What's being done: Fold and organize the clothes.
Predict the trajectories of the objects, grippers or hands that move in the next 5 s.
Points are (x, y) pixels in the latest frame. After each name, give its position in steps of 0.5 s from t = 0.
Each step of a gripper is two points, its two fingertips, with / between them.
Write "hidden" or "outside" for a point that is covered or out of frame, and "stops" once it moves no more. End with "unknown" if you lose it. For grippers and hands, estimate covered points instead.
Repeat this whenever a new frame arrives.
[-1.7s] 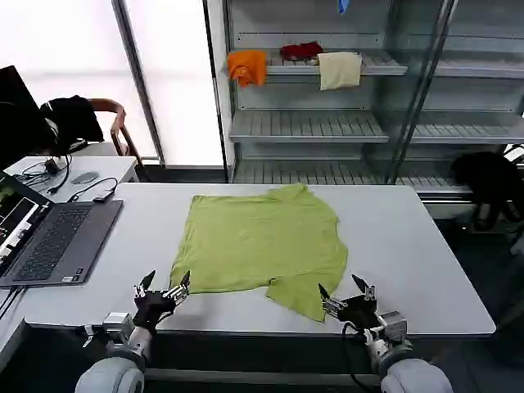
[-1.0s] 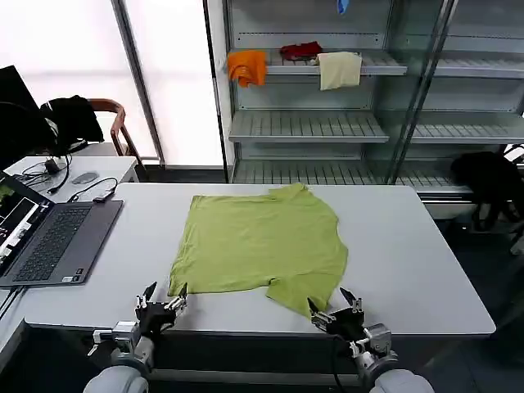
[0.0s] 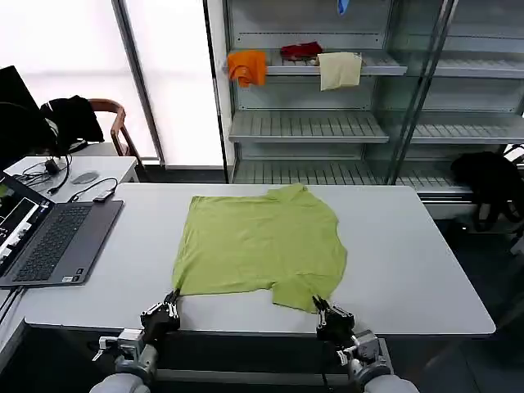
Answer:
green T-shirt: (264, 245) (262, 238) (260, 232) (260, 227) (260, 227) (260, 227) (260, 227) (261, 228) (262, 229) (257, 239) (246, 257)
robot's left gripper: (178, 289)/(178, 289) (175, 269)/(175, 269) (176, 248)/(176, 248) (166, 241)/(192, 241) (160, 233)/(187, 233) (165, 246)/(192, 247) (179, 253)/(179, 253) (183, 254)/(183, 254) (184, 256)/(184, 256) (174, 264)/(174, 264) (150, 292)/(150, 292)
robot's right gripper: (312, 287)/(312, 287) (313, 259)/(313, 259) (306, 229)/(306, 229) (293, 219)/(317, 214) (301, 210)/(325, 206) (323, 230)/(348, 226) (335, 243)/(335, 243) (334, 247)/(334, 247) (331, 250)/(331, 250) (326, 259)/(326, 259) (327, 279)/(327, 279)

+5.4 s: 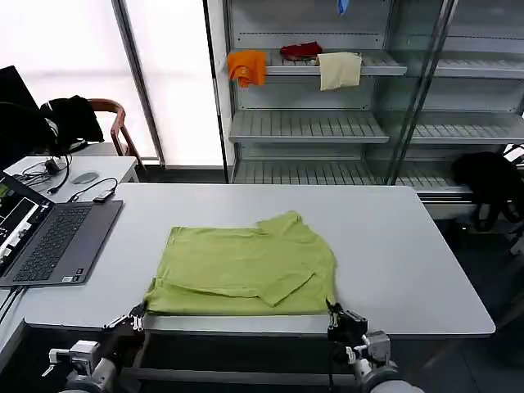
green T-shirt: (246, 269) (245, 271) (245, 271) (245, 271) (245, 271) (245, 271) (245, 271) (244, 271) (243, 274) (243, 282) (244, 285)
robot's left gripper: (131, 301)/(162, 303) (119, 284)/(151, 285) (137, 241)/(166, 242) (155, 227)/(180, 228) (163, 226)/(187, 228) (176, 230)/(176, 230) (180, 232)/(180, 232) (174, 224)/(174, 224) (174, 235)/(174, 235) (169, 252)/(169, 252) (157, 263)/(183, 267)
robot's right gripper: (312, 301)/(341, 294) (320, 264)/(351, 256) (298, 222)/(324, 217) (281, 213)/(305, 208) (283, 216)/(305, 212) (291, 218)/(291, 218) (288, 220)/(288, 220) (286, 213)/(286, 213) (298, 227)/(298, 227) (299, 253)/(299, 253) (295, 263)/(323, 254)

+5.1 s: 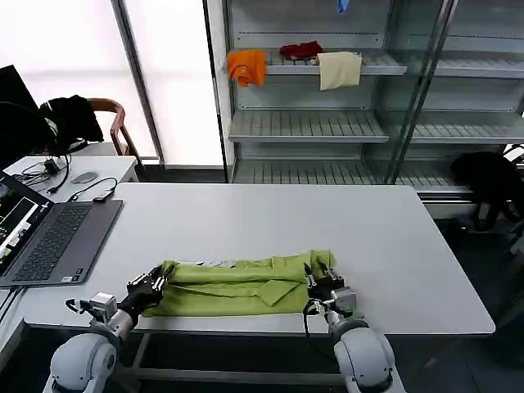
green T-shirt: (244, 286) (244, 286) (244, 286) (245, 286) (247, 285) (204, 281) (166, 275) (175, 276) (189, 279) (192, 281) (192, 282)
robot's left gripper: (156, 263)/(182, 267) (148, 265)/(175, 267) (152, 273)/(169, 273) (165, 281)/(165, 281) (169, 278)/(169, 278) (126, 257)/(126, 257) (83, 225)/(83, 225) (160, 237)/(160, 237) (211, 255)/(211, 255) (211, 265)/(238, 278) (228, 268)/(255, 279)
robot's right gripper: (301, 262)/(328, 253) (317, 256)/(345, 248) (330, 238)/(358, 232) (338, 230)/(366, 226) (342, 227)/(370, 223) (344, 231)/(372, 227) (348, 238)/(375, 234) (341, 242)/(368, 238) (335, 242)/(362, 238) stops

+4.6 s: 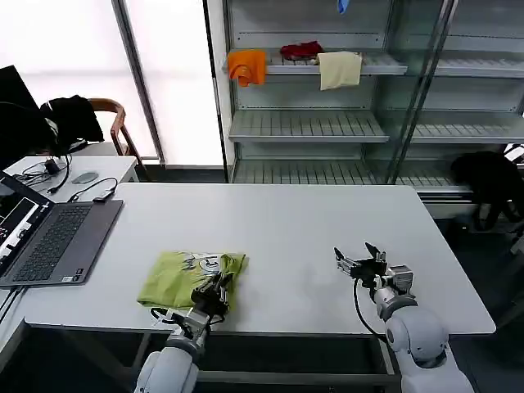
green T-shirt: (192, 282) (192, 282) (192, 282) (192, 282) (194, 282) (197, 282) (145, 269) (79, 241) (133, 259) (167, 265) (187, 269)
robot's left gripper: (214, 268)/(241, 280) (229, 265)/(256, 276) (171, 253)/(199, 258) (141, 264)/(169, 265) (160, 273)/(160, 273) (166, 274)/(166, 274) (120, 253)/(120, 253) (63, 209)/(63, 209) (143, 233)/(144, 234) (225, 242)/(252, 256) (227, 226)/(257, 237)
robot's right gripper: (335, 243)/(362, 238) (336, 243)/(363, 239) (330, 241)/(357, 236) (332, 243)/(359, 237) (331, 245)/(358, 239) (333, 243)/(361, 237) (336, 242)/(364, 237) (336, 244)/(363, 239) (346, 249)/(373, 245) (340, 245)/(367, 241) (287, 244)/(311, 240)

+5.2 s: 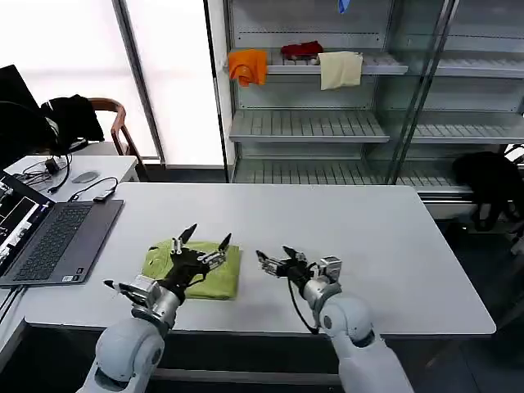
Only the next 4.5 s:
green T-shirt: (187, 269) (187, 269) (191, 269) (201, 268) (230, 267) (253, 267) stops
robot's left gripper: (202, 225)/(231, 232) (175, 228)/(204, 231) (163, 231)/(192, 232) (160, 233)/(189, 233) (163, 232)/(192, 233) (167, 233)/(196, 234) (158, 231)/(187, 232) (150, 233)/(178, 233) (148, 236)/(176, 234) (146, 238)/(174, 235)
robot's right gripper: (256, 246)/(280, 242) (226, 262)/(229, 261) (222, 268)/(222, 268) (235, 261)/(235, 261) (268, 254)/(268, 254) (284, 264)/(308, 255) (314, 254)/(340, 243) (378, 233)/(406, 224) (386, 232)/(416, 224) (373, 230)/(402, 223)

